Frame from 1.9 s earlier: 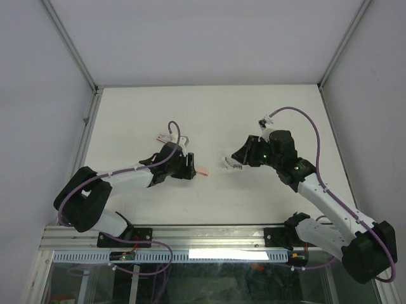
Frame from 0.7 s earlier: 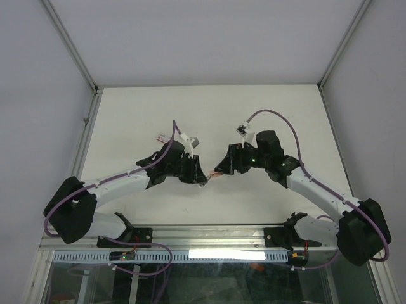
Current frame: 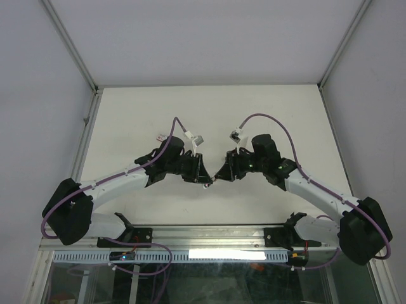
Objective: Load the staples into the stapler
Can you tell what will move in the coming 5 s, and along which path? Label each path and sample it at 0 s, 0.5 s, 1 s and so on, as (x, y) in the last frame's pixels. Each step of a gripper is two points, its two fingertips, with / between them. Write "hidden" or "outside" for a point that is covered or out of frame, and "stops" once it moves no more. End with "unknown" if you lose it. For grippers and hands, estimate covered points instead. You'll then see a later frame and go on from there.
pink mini stapler: (214, 180) (219, 181) (240, 178) (256, 178) (256, 174) (256, 171) stops
red and white staple box sleeve: (165, 139) hidden hidden hidden hidden hidden hidden (165, 139) (166, 139) (171, 138) (176, 138)
robot's left gripper: (210, 181)/(212, 182) (205, 179)/(218, 181) (180, 136)/(197, 139) (167, 136)/(186, 138) (165, 136)/(185, 138) (165, 136)/(184, 138) (164, 136)/(184, 138) (154, 134)/(173, 131) (158, 145)/(175, 137) (159, 135)/(177, 128) (177, 132)/(195, 134)
robot's right gripper: (215, 176)/(220, 173) (218, 177)/(220, 176) (243, 178)/(246, 179) (261, 179)/(264, 181) (259, 174)/(262, 176) (260, 171)/(263, 173) (258, 165)/(269, 174) (266, 146)/(280, 153) (255, 140)/(269, 143) stops

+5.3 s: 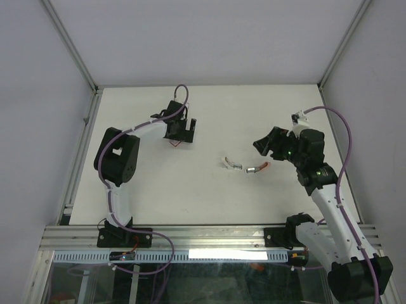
red and white staple box sleeve: (178, 140) (180, 142) hidden hidden hidden hidden (211, 158) (210, 159) (209, 161) (208, 162) (213, 158)
robot's left gripper: (172, 138)/(191, 141) (180, 143)/(188, 145) (201, 157)/(208, 162) (204, 159)/(210, 164) (205, 159)/(210, 165) (205, 159)/(210, 165) (205, 160)/(211, 165) (205, 159)/(211, 166) (206, 160)/(211, 166) (204, 158)/(213, 167) (196, 147)/(210, 149)
robot's right gripper: (255, 143)/(268, 145) (252, 144)/(265, 146) (242, 139)/(254, 143) (234, 133)/(239, 136) (217, 146)/(221, 148) (214, 149)/(218, 150) (213, 152)/(215, 153) (211, 156)/(213, 157) (210, 158)/(212, 159) (214, 158)/(214, 158) (219, 154)/(219, 154)

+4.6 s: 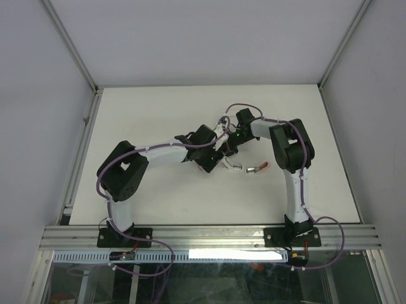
red and white staple box sleeve: (208, 162) (214, 157) (216, 154) (217, 154) (217, 154) (218, 154) (223, 151) (230, 148) stops
inner tray of staples: (206, 163) (212, 158) (214, 155) (214, 155) (215, 155) (215, 155) (210, 154) (204, 153) stops
robot's left gripper: (200, 156)/(213, 168) (194, 156)/(206, 154) (201, 164)/(207, 162) (200, 158)/(204, 156) (205, 157)/(207, 156) (207, 155)/(207, 155) (200, 154)/(200, 153) (194, 154)/(195, 154) (179, 152)/(197, 147) (149, 115)/(168, 109) (138, 122)/(159, 117)
robot's right gripper: (214, 158)/(214, 158) (221, 153)/(221, 153) (222, 150)/(222, 150) (222, 152)/(222, 152) (222, 151)/(222, 151) (223, 151)/(223, 151) (226, 149)/(226, 149) (236, 144)/(236, 145) (236, 138)/(246, 142) (228, 130)/(236, 130) (204, 141)/(210, 140)

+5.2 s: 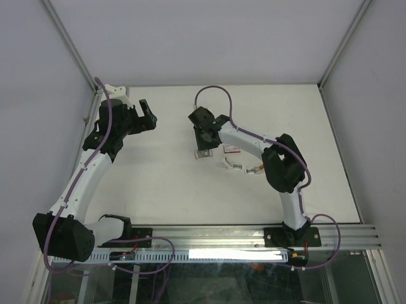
metal staple strip: (205, 153) (205, 153) (205, 153) (205, 153) hidden hidden hidden hidden hidden (225, 197) (224, 196)
robot's right gripper: (203, 148)/(208, 147) (205, 151)/(208, 150) (205, 152)/(208, 152) (206, 152)/(208, 151) (206, 151)/(207, 151) (203, 140)/(205, 140) (216, 179)/(217, 179) (223, 194)/(225, 193) (223, 197)/(227, 195) (222, 195)/(225, 193) (222, 194)/(223, 193)

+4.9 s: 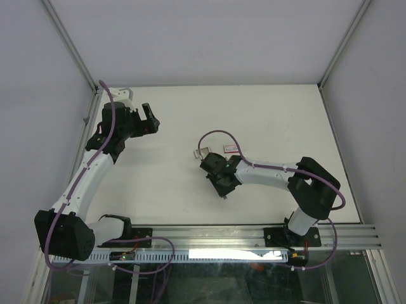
robot's left gripper: (137, 126)/(158, 122) (149, 130)/(169, 127) (203, 166)/(220, 164) (222, 172)/(238, 169) (228, 170)/(245, 168) (233, 162)/(250, 161) (216, 157)/(233, 154) (171, 125)/(189, 121) (157, 122)/(178, 121) (155, 123)/(175, 122) (153, 124)/(174, 123)
robot's right gripper: (222, 194)/(224, 193) (222, 189)/(223, 188) (240, 168)/(242, 167) (247, 164)/(248, 164) (248, 162)/(249, 162) (249, 161)/(250, 161) (247, 161)/(248, 160) (238, 159)/(240, 158) stops

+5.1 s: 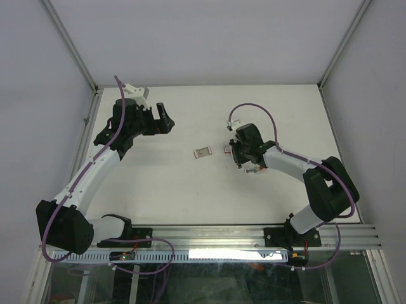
robot's left gripper: (153, 124)/(174, 123) (153, 124)/(173, 123) (152, 124)/(172, 122) (152, 124)/(172, 123) (152, 124)/(172, 122) (152, 124)/(172, 122) (152, 124)/(172, 122) (158, 137)/(176, 132) (170, 146)/(186, 140) (148, 124)/(168, 121) (147, 127)/(167, 124)
robot's right gripper: (236, 157)/(238, 157) (236, 157)/(237, 157) (236, 157)/(237, 157) (235, 157)/(237, 157) (236, 158)/(237, 157) (236, 159)/(237, 158) (234, 159)/(239, 157) (231, 150)/(237, 148) (201, 144)/(207, 143) (199, 151)/(204, 151) (200, 150)/(204, 150)

